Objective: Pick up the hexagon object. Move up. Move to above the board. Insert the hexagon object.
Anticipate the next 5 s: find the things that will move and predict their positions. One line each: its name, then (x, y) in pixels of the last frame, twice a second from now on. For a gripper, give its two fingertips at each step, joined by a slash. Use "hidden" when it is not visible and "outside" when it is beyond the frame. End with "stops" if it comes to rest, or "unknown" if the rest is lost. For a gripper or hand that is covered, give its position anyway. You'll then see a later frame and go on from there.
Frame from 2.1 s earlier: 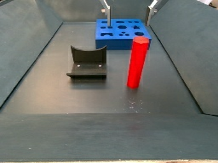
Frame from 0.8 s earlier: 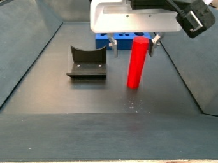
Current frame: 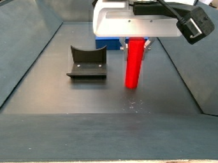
red hexagonal peg: (134, 62) (136, 62) (136, 54) (140, 40) (145, 24) (145, 14) (141, 6) (134, 2) hidden hidden hidden
gripper: (127, 59)/(140, 59) (129, 59)/(142, 59) (129, 50)/(142, 51) (131, 36)/(147, 36) (137, 14)/(155, 15) outside outside outside outside outside outside

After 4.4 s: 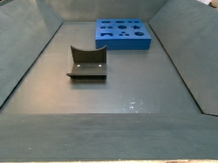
red hexagonal peg: hidden hidden (131, 5) (143, 10) (146, 13) (146, 15) (143, 15) (142, 16) (141, 16) (138, 17) (138, 17)
gripper: outside outside outside (138, 0)/(148, 0) (143, 8)/(152, 8) (141, 9)/(150, 9) (137, 9)/(147, 9) (137, 10)/(147, 10) (137, 12)/(146, 11) (134, 11)/(143, 11) (136, 11)/(146, 11)

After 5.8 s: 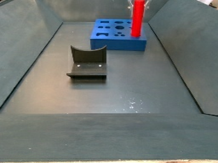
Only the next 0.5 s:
gripper: (132, 16)/(142, 16) (132, 22)/(141, 22)

